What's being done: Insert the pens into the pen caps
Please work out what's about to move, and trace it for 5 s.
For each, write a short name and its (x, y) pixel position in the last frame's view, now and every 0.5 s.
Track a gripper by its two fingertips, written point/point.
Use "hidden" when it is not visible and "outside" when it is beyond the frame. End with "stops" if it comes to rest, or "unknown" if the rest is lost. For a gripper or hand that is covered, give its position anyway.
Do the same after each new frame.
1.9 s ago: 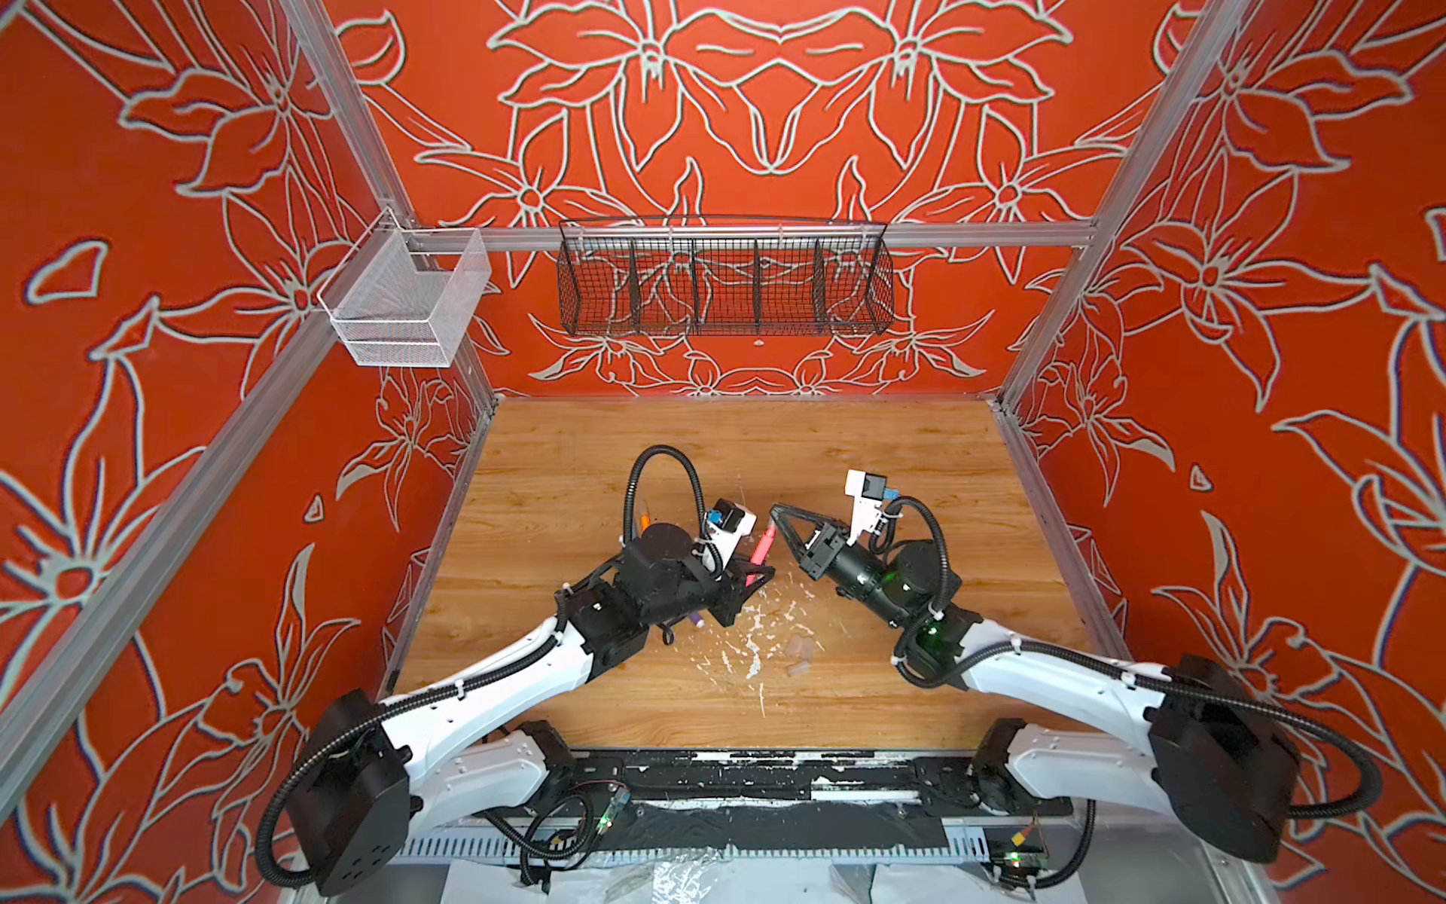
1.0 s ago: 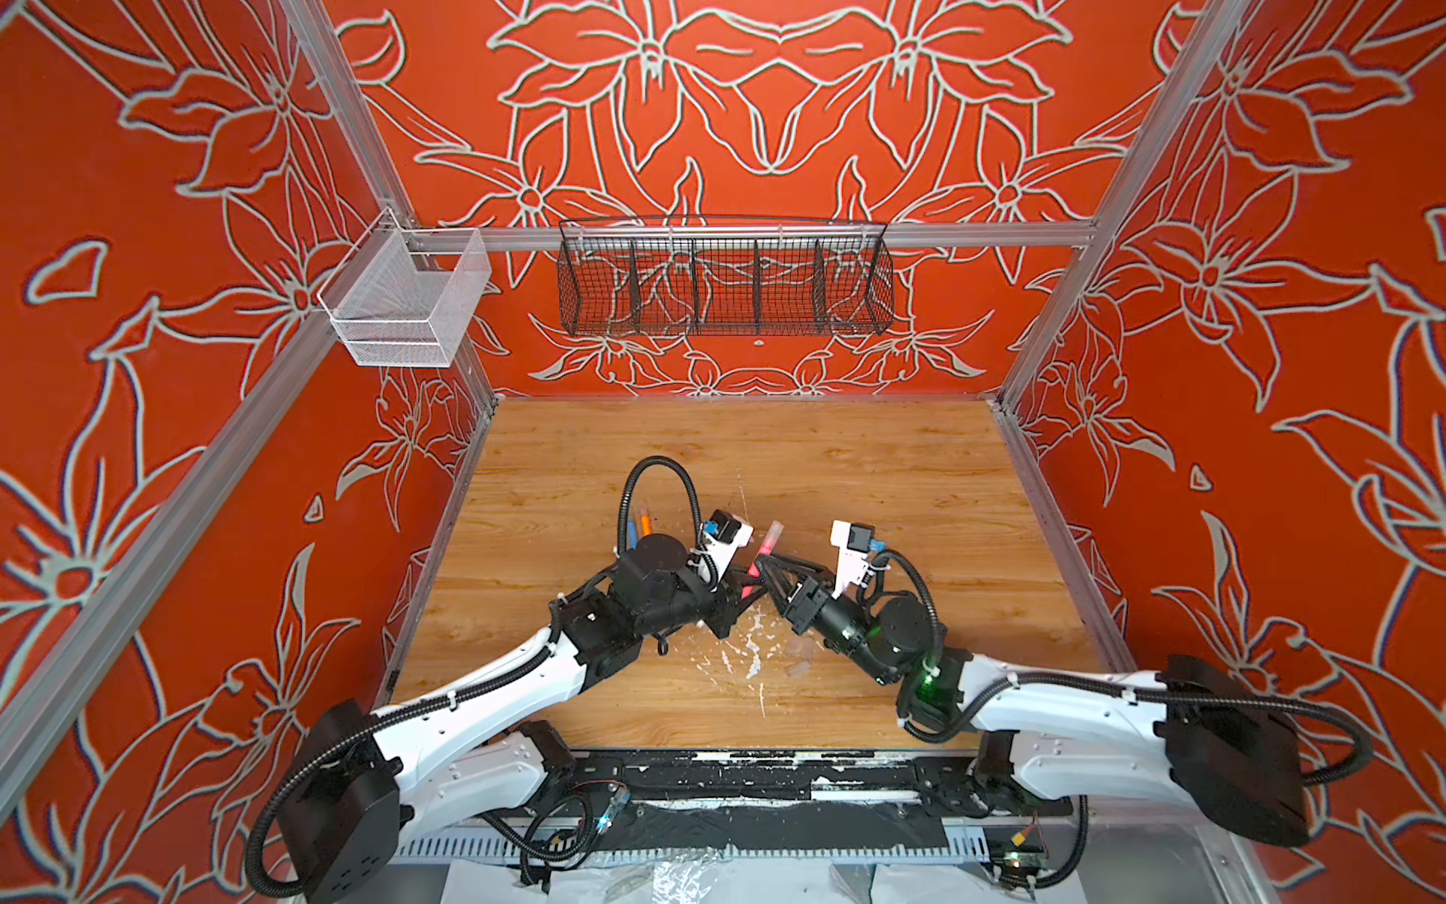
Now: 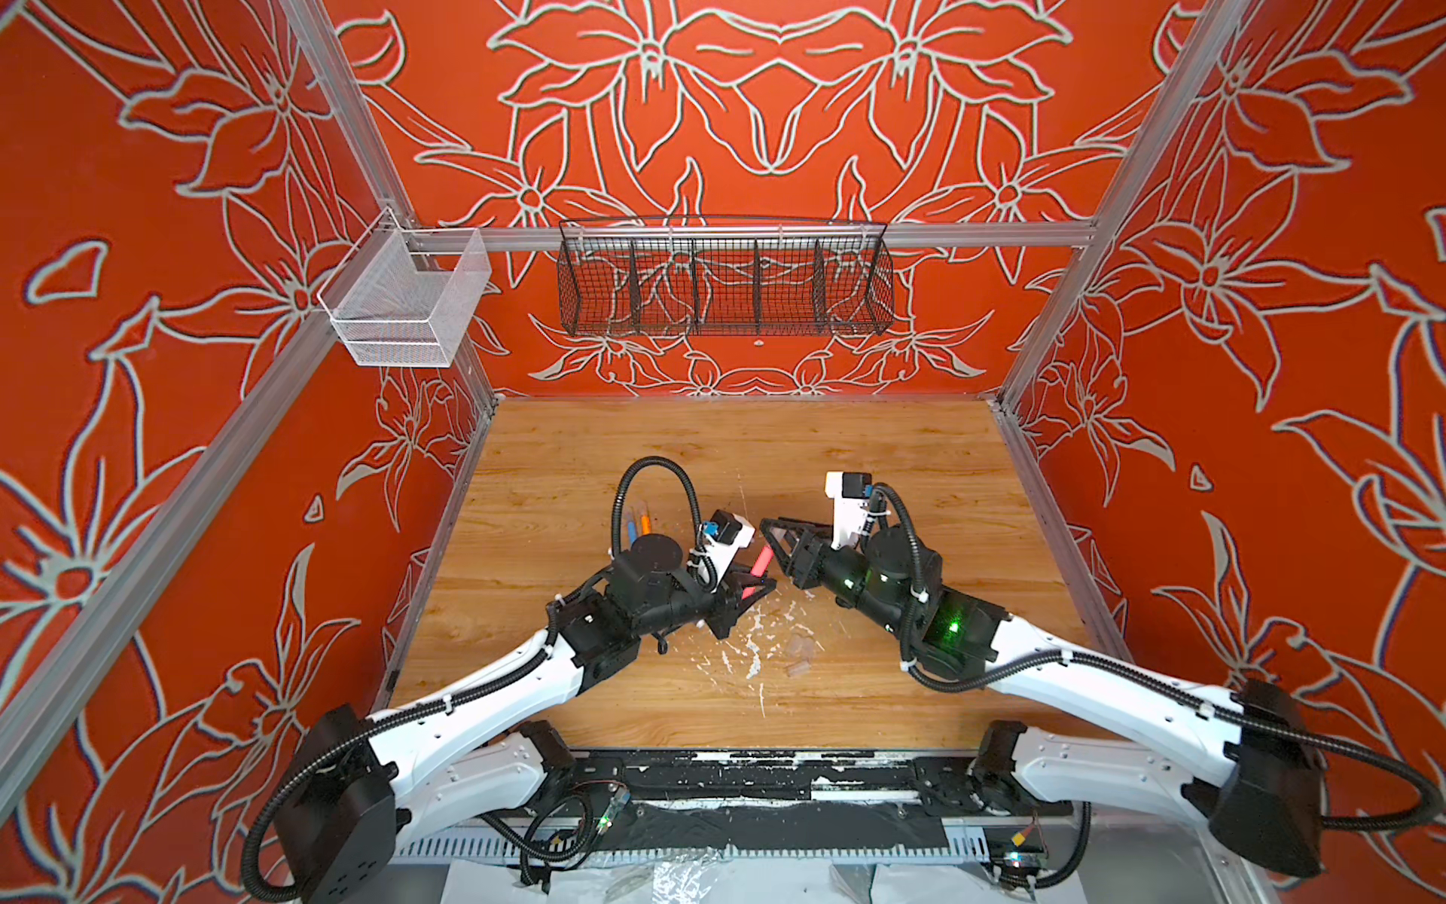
pink pen: (757, 567) (759, 553) (761, 538) (734, 524) (705, 506) (682, 520) hidden hidden hidden hidden (662, 540)
clear pen cap: (773, 536) (775, 521) (777, 506) (747, 492) (711, 475) (680, 493) hidden hidden hidden hidden hidden
robot's left gripper: (769, 578)/(773, 582) (766, 574)/(770, 578) (772, 539)/(775, 543) (746, 551)/(750, 555) (706, 518)/(711, 519) (681, 542)/(686, 541) (691, 531)/(696, 530) (669, 537)/(674, 536) (661, 527)/(677, 525) (707, 552)/(727, 552) (718, 579)/(733, 578)
robot's right gripper: (763, 522)/(777, 522) (758, 526)/(764, 526) (765, 493)/(770, 493) (747, 512)/(752, 512) (812, 514)/(835, 516) (904, 522)/(942, 530) (931, 536)/(966, 548) stops

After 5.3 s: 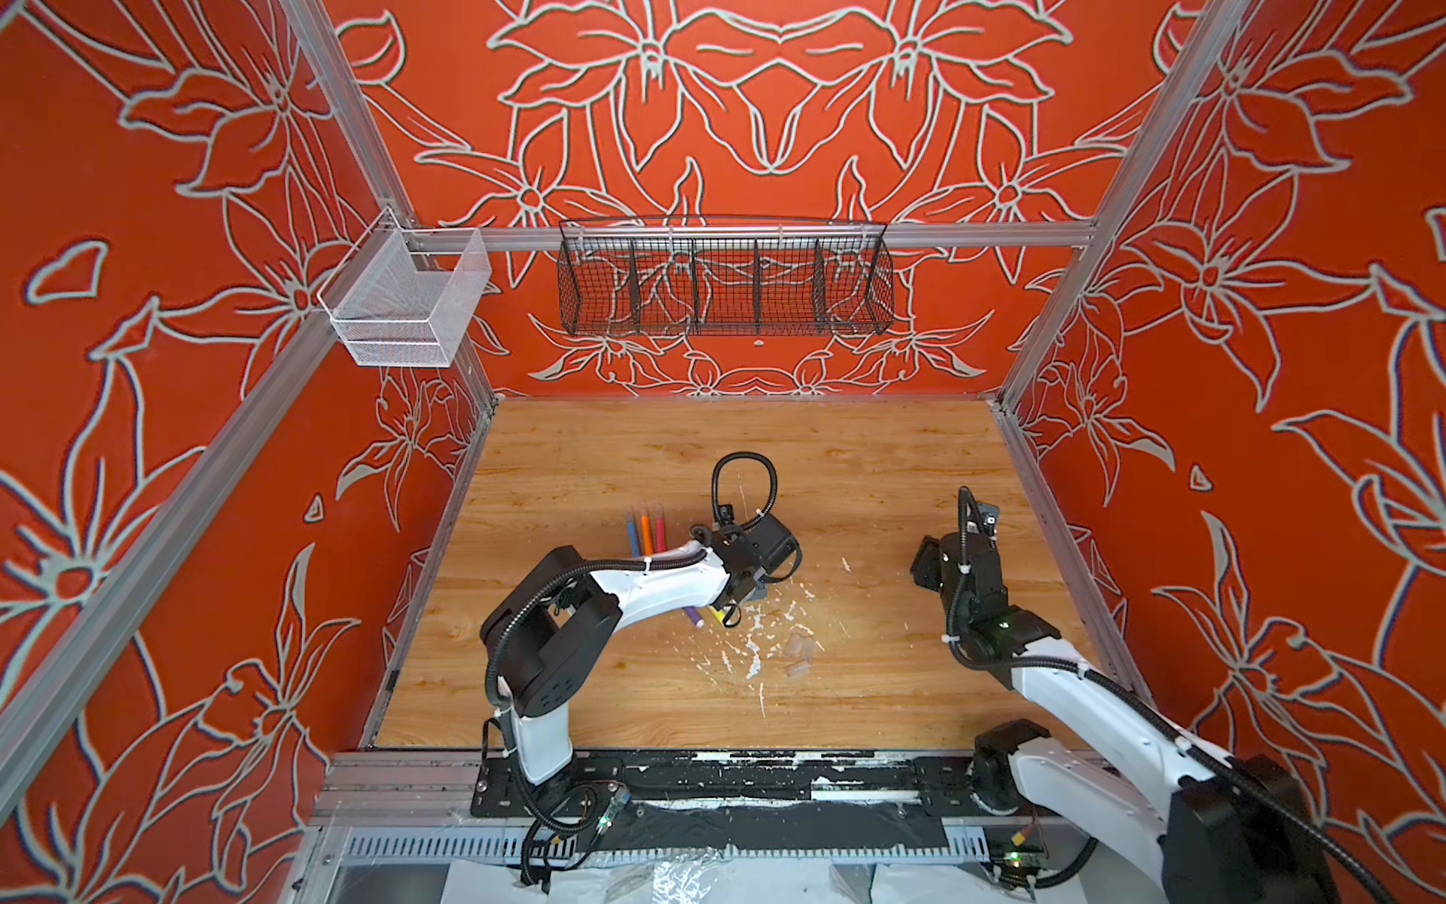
robot's left gripper: (723, 579)/(736, 577) (710, 584)/(724, 582) (710, 587)/(727, 585) (726, 580)/(730, 579) (747, 579)/(752, 579) (764, 585)/(769, 586) (774, 555)/(778, 557) (772, 564)/(776, 567) (789, 576)/(792, 580) stops
robot's right gripper: (927, 538)/(964, 550) (927, 538)/(964, 550) (927, 538)/(964, 550) (927, 538)/(964, 550) (927, 538)/(964, 550) (927, 537)/(964, 550) (848, 538)/(875, 549) (793, 547)/(810, 552) (790, 551)/(795, 553) (784, 558)/(786, 559) (777, 563)/(780, 563)

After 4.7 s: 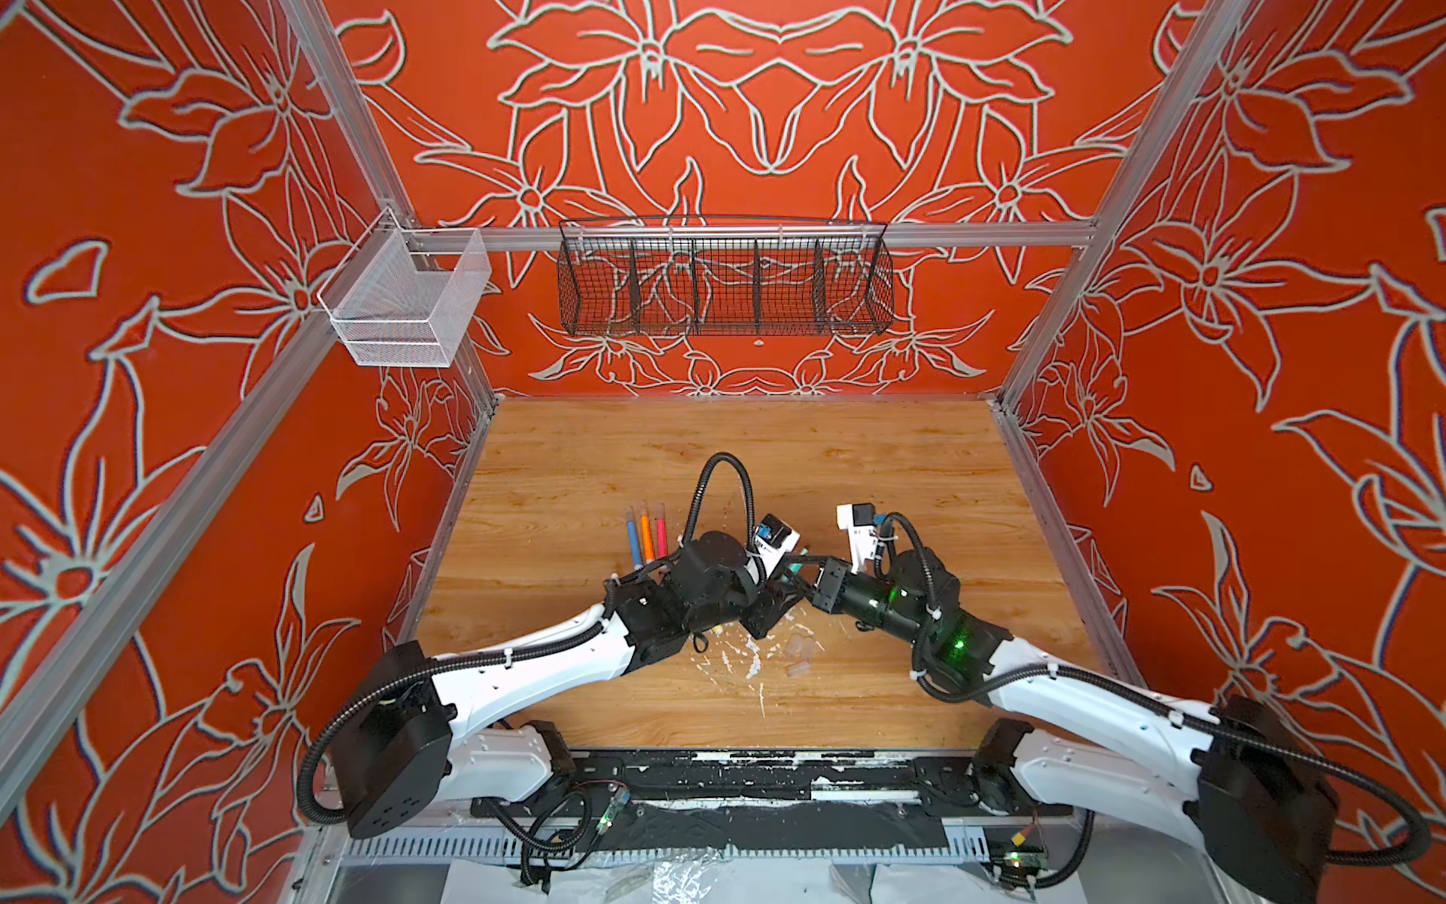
green pen: (789, 574) (782, 567) (759, 555) (737, 543) stops
robot's left gripper: (788, 578)/(803, 593) (786, 579)/(791, 583) (755, 562)/(760, 565) (733, 547)/(739, 549) stops
robot's right gripper: (778, 563)/(781, 564) (779, 560)/(793, 561) (849, 576)/(877, 578) (833, 637)/(860, 636) (798, 655)/(824, 650) (801, 654)/(823, 649) (803, 650)/(825, 645) (819, 646)/(836, 644) stops

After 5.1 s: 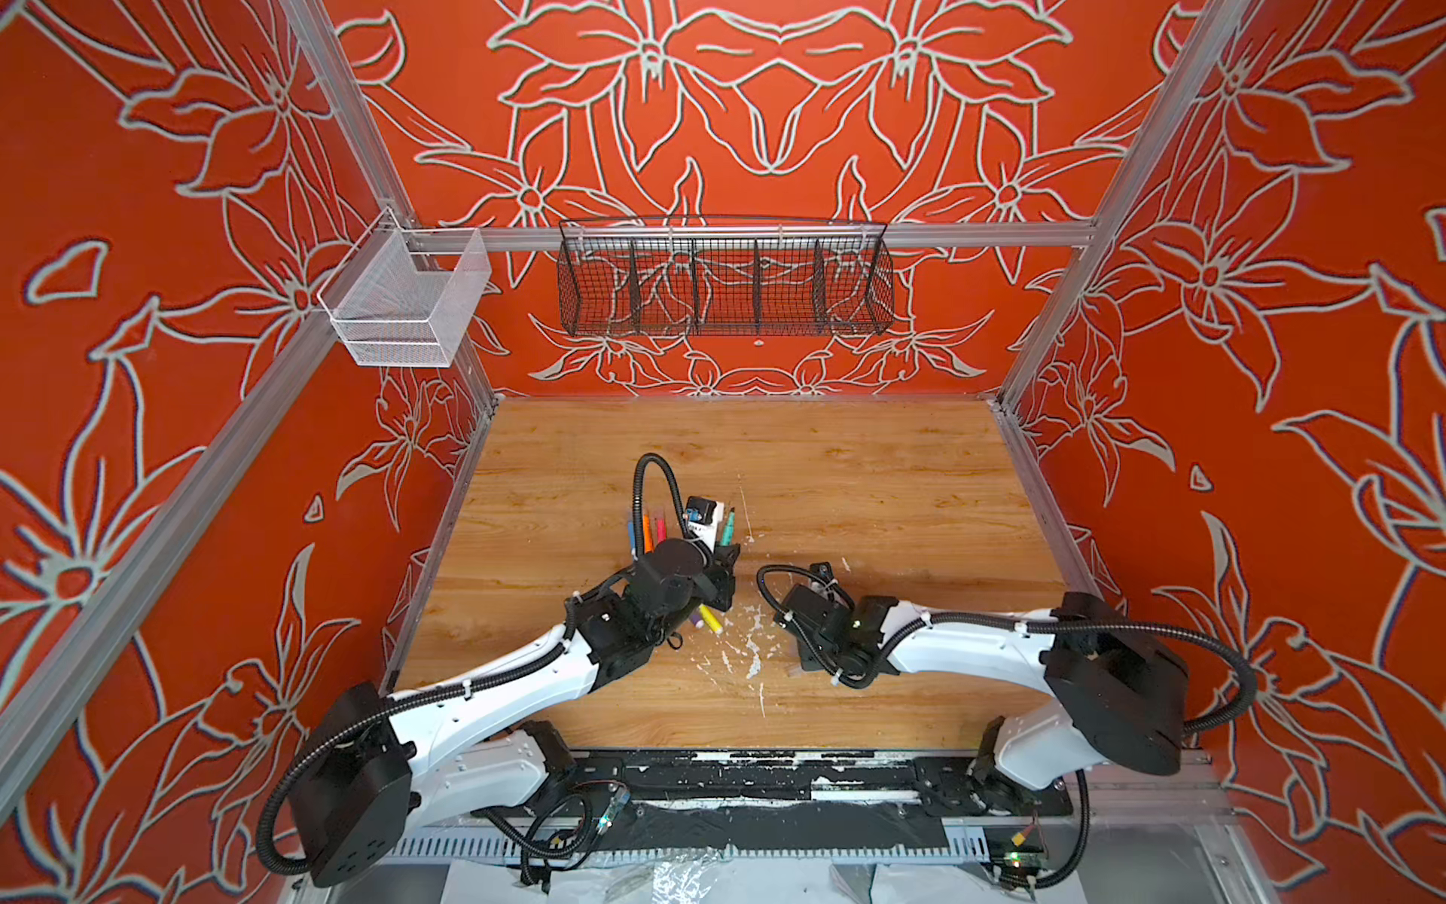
green pen: (727, 538) (735, 542) (741, 549) (750, 559) stops
robot's left gripper: (730, 544)/(735, 546) (731, 549)/(737, 551) (748, 558)/(753, 560) (762, 566)/(767, 570) stops
robot's right gripper: (818, 641)/(826, 640) (822, 618)/(830, 618) (791, 549)/(798, 548) (767, 521)/(773, 520) (770, 504)/(775, 504) (765, 511)/(770, 511) (766, 519)/(771, 519) (780, 511)/(785, 511) (773, 510)/(777, 510) stops

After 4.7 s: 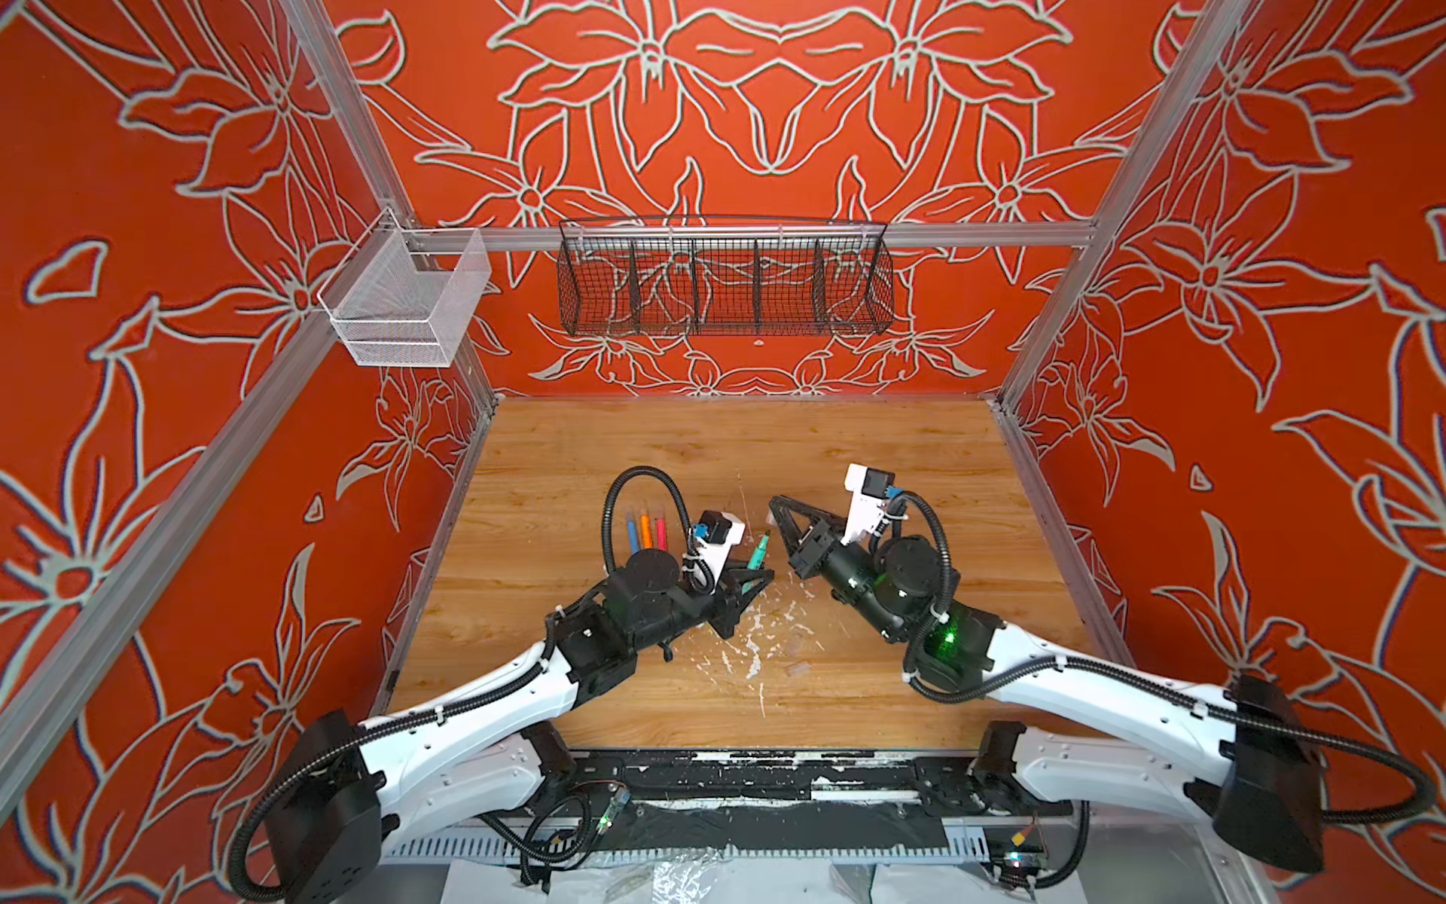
green pen: (755, 563) (751, 563) (750, 564) (750, 571) (750, 576) (752, 572) (752, 570) (757, 572) (768, 574) (766, 579) (700, 551)
clear pen cap: (773, 511) (767, 515) (763, 523) (762, 538) (764, 546) (764, 541) (764, 538) (774, 542) (793, 547) (789, 551) (700, 524)
robot's left gripper: (766, 570)/(770, 573) (763, 570)/(768, 573) (762, 570)/(767, 574) (761, 576)/(765, 580) (762, 579)/(766, 583) (764, 575)/(768, 579) (765, 575)/(769, 580) (767, 581)/(771, 585) (783, 571)/(787, 575) (778, 573)/(781, 578) (708, 559)/(713, 559)
robot's right gripper: (773, 501)/(777, 501) (767, 504)/(772, 504) (763, 513)/(767, 513) (759, 534)/(763, 534) (755, 550)/(765, 548) (771, 530)/(793, 529) (750, 516)/(760, 516) (755, 532)/(760, 532) (772, 524)/(777, 524) (773, 529)/(778, 530) (854, 518)/(893, 524)

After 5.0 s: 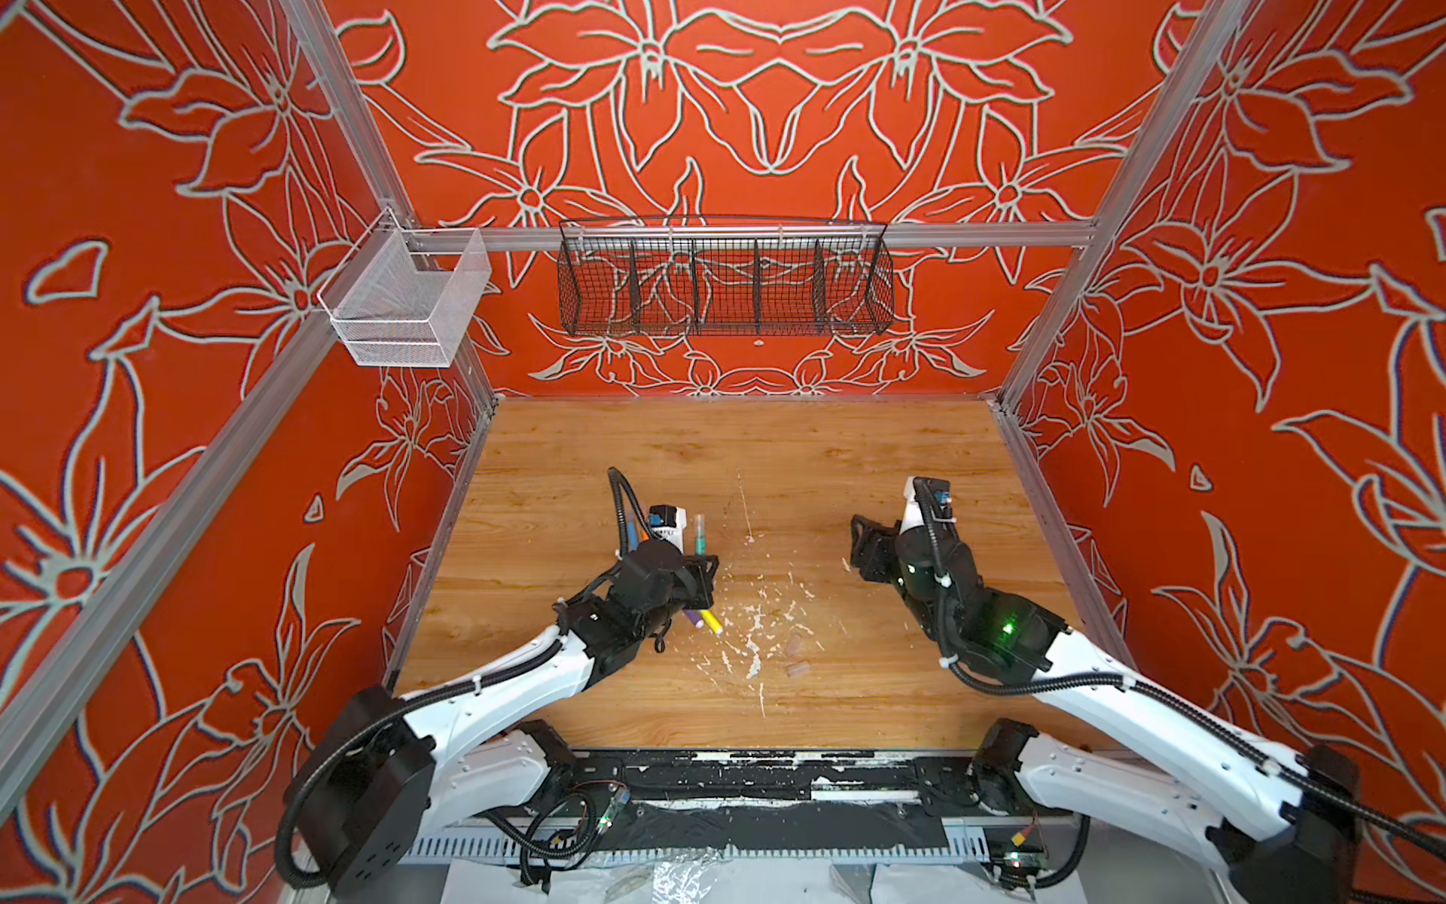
robot's left gripper: (708, 559)/(713, 559) (714, 555)/(720, 554) (703, 552)/(708, 551) (688, 545)/(704, 542) (690, 593)/(709, 588) (700, 619)/(714, 615) (705, 621)/(716, 618) (706, 620)/(718, 616) (700, 617)/(714, 613) (704, 610)/(708, 609) (709, 584)/(713, 583)
robot's right gripper: (854, 518)/(893, 524) (924, 546)/(964, 558) (926, 543)/(964, 555) (926, 546)/(964, 559) (925, 546)/(963, 559) (924, 546)/(962, 559) (924, 546)/(962, 559) (923, 546)/(961, 559) (923, 547)/(961, 559) (910, 552)/(946, 563) (846, 562)/(876, 565)

